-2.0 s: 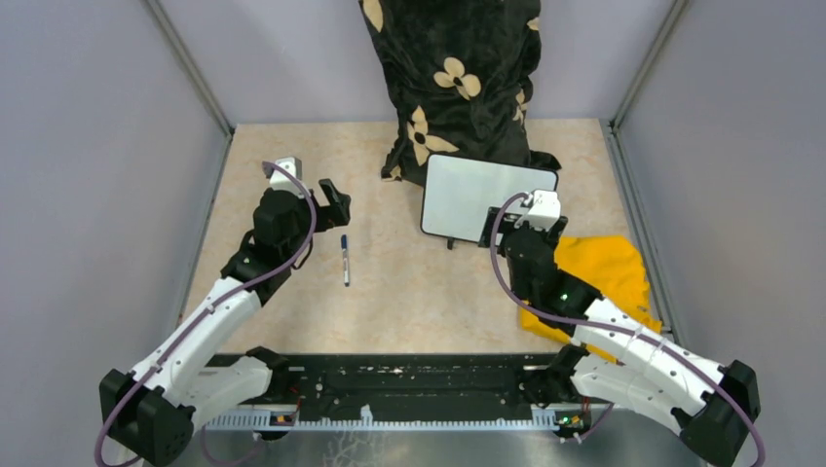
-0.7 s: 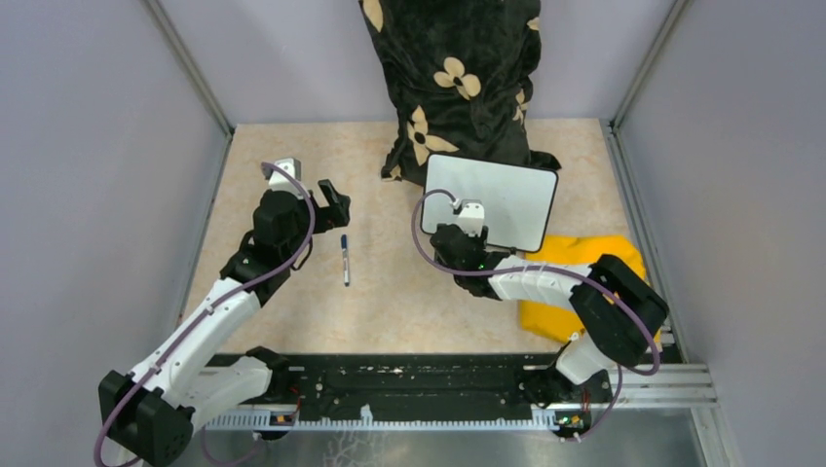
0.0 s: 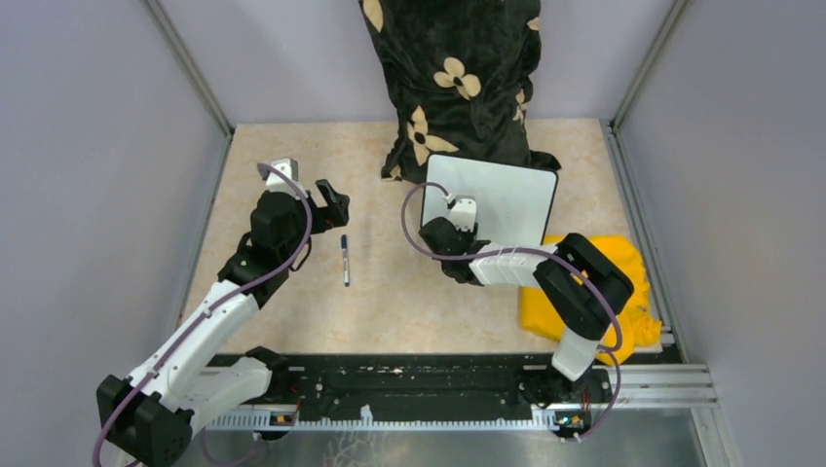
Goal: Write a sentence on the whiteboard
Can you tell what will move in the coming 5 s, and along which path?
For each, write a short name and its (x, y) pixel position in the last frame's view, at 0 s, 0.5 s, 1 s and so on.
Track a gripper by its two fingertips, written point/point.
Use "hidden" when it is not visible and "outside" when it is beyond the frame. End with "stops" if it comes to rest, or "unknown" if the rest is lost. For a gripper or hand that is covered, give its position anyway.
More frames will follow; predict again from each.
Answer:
small black-framed whiteboard: (489, 203) (489, 203) (489, 203) (482, 213) (463, 229) (441, 232) stops
robot's right gripper: (444, 245)/(461, 246) (446, 243)/(456, 244) (450, 244)/(453, 245) (445, 261)/(449, 261) (424, 280)/(427, 280) (409, 281)/(412, 281) (408, 281)/(411, 281) (396, 283)/(412, 281) (404, 294)/(429, 288) (460, 287)/(482, 287) (471, 287)/(487, 288)

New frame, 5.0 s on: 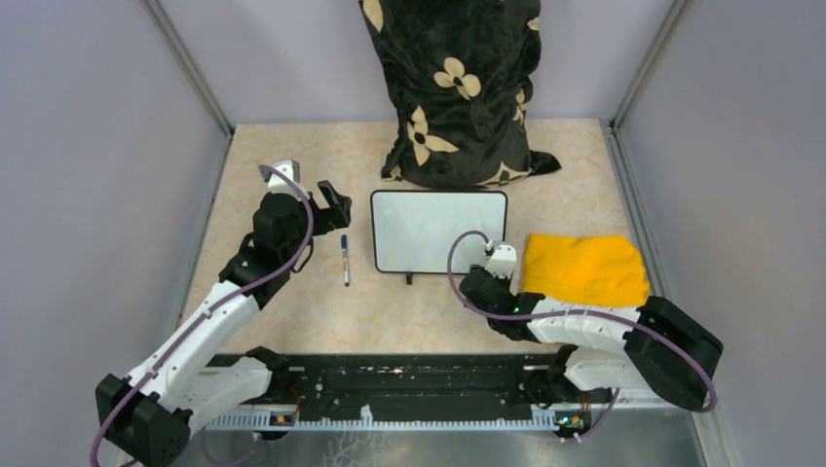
robot's left gripper: (313, 205)/(349, 199) (313, 205)/(348, 199) (312, 205)/(348, 199) (312, 205)/(348, 199) (313, 214)/(348, 208) (321, 234)/(355, 228) (326, 245)/(359, 239) (327, 254)/(354, 249) (329, 253)/(348, 250) (335, 252)/(339, 251) (334, 252)/(334, 252)
robot's right gripper: (471, 288)/(487, 289) (472, 281)/(484, 282) (475, 274)/(487, 274) (464, 273)/(483, 271) (478, 264)/(506, 266) (485, 248)/(520, 253) (480, 261)/(516, 262) stops

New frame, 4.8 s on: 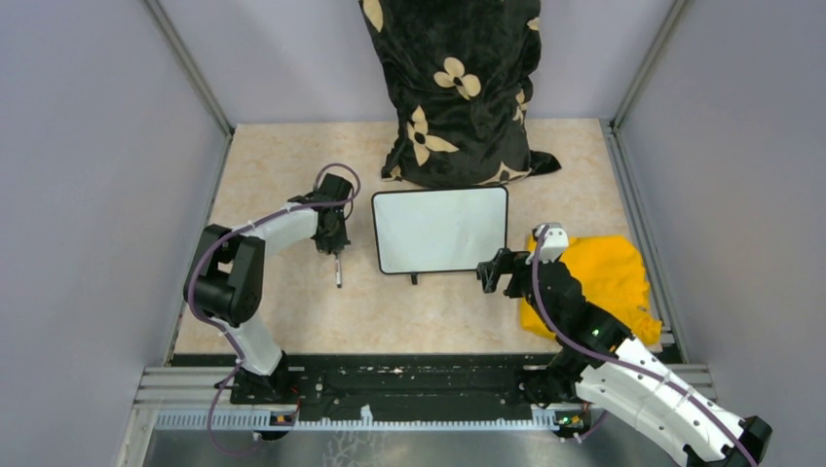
white marker pen: (337, 264) (340, 254) (343, 243) (358, 250) (367, 255) (369, 257) (379, 264) (385, 273) stops
blue marker cap: hidden hidden (337, 215) (352, 221) (360, 225) (362, 227) (371, 236) (376, 244) stops
robot's left gripper: (337, 251)/(337, 251) (321, 221)/(321, 221) (340, 224)/(340, 224) (358, 228)/(358, 228) (364, 235)/(364, 235) (365, 238)/(365, 238) (370, 235)/(368, 252) (384, 243)/(381, 256) (388, 253)/(387, 255) stops
robot's right gripper: (481, 263)/(517, 262) (479, 259)/(515, 260) (446, 247)/(476, 241) (396, 260)/(416, 240) (366, 262)/(383, 242) (355, 260)/(361, 251) (364, 264)/(365, 263) (374, 273)/(375, 272) (375, 276)/(375, 275) (372, 276)/(377, 266) (372, 270)/(373, 268)

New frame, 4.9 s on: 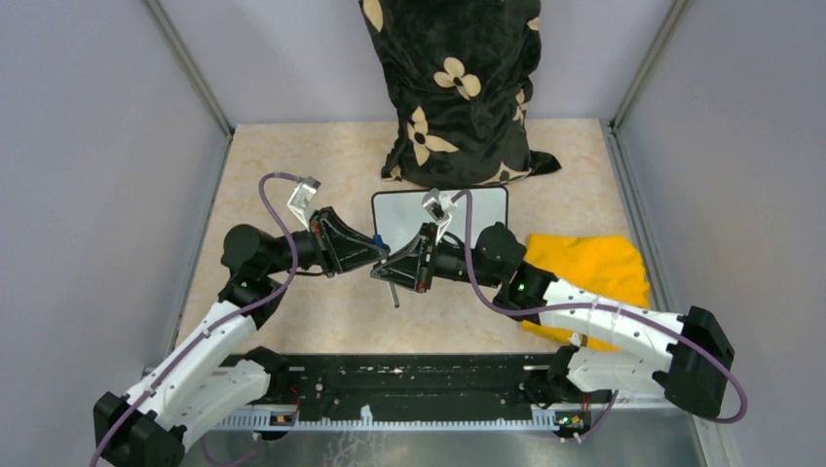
white marker pen: (387, 273) (403, 285) (432, 285) (453, 283) (458, 283) (457, 283) (458, 283) (460, 283) (460, 283) (459, 282) (438, 287)
blue marker cap: (379, 244) (372, 230) (356, 226) hidden hidden hidden (345, 273) (345, 273) (345, 273) (345, 273) hidden
robot's left gripper: (388, 250)/(388, 250) (381, 232)/(381, 232) (364, 222)/(364, 222) (344, 267)/(344, 267) (340, 274)/(340, 274) (343, 279)/(344, 279) (345, 279)/(347, 279) (344, 280)/(349, 278) (342, 280)/(351, 276) (333, 246)/(355, 242) (384, 250)/(388, 271)
robot's right gripper: (372, 269)/(372, 268) (389, 288)/(390, 287) (418, 276)/(419, 275) (446, 275)/(448, 274) (449, 275)/(450, 274) (447, 276)/(449, 275) (448, 275)/(450, 274) (450, 274)/(451, 273) (451, 274)/(452, 273) (450, 273)/(451, 272) (422, 286)/(423, 284)

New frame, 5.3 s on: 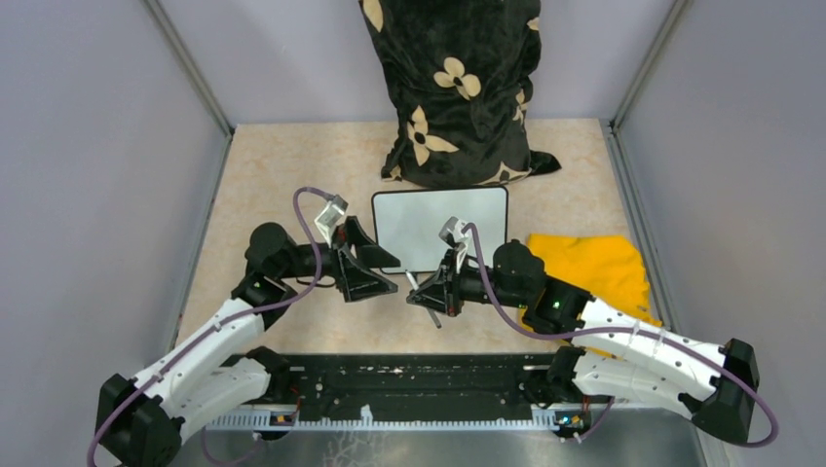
white marker pen: (422, 298) (418, 301) (419, 301) (421, 293) (416, 267) (409, 239) stops
robot's left gripper: (400, 263)/(397, 286) (412, 275)/(409, 290) (412, 281)/(412, 283) (407, 273)/(407, 273) (386, 238)/(386, 238) (377, 221)/(377, 221) stops
robot's right gripper: (408, 295)/(409, 293) (404, 298)/(405, 297) (403, 299)/(404, 297) (399, 305)/(408, 286) (411, 272)/(422, 252) (398, 248)/(406, 237) (393, 229)/(399, 223) (391, 225)/(396, 222) (394, 219)/(398, 217) (391, 221)/(394, 219) (390, 222)/(392, 221)

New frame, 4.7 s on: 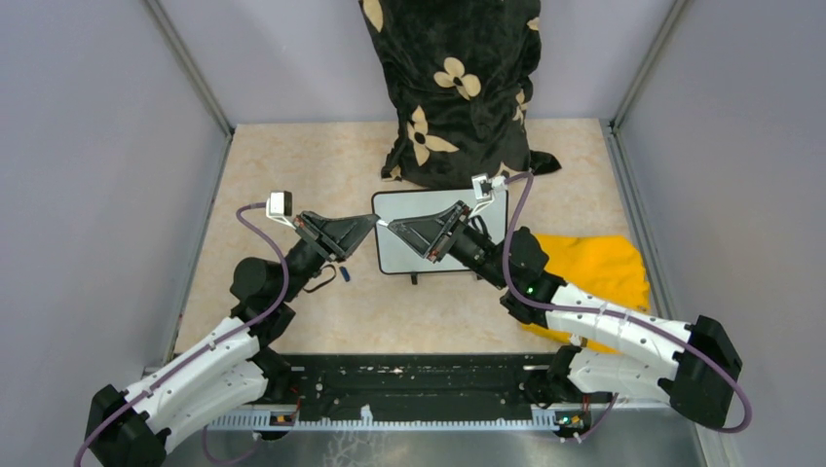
white marker pen: (407, 235) (407, 235) (411, 235) (449, 240) (476, 248) (466, 250) (456, 251) (454, 255) (446, 253) stops
robot's left gripper: (377, 215)/(377, 215) (377, 215)/(377, 215) (379, 219)/(376, 217) (348, 219)/(364, 221) (348, 221)/(380, 232) (346, 222)/(380, 234) (339, 206)/(370, 214) (353, 214)/(375, 216) (348, 206)/(373, 202) (332, 204)/(361, 196) (290, 205)/(324, 189)
robot's right gripper: (389, 223)/(392, 221) (390, 221)/(393, 220) (392, 222)/(393, 221) (438, 224)/(441, 223) (463, 239)/(467, 238) (455, 242)/(458, 240) (441, 244)/(444, 243) (443, 245)/(447, 244) (434, 242)/(437, 241) stops

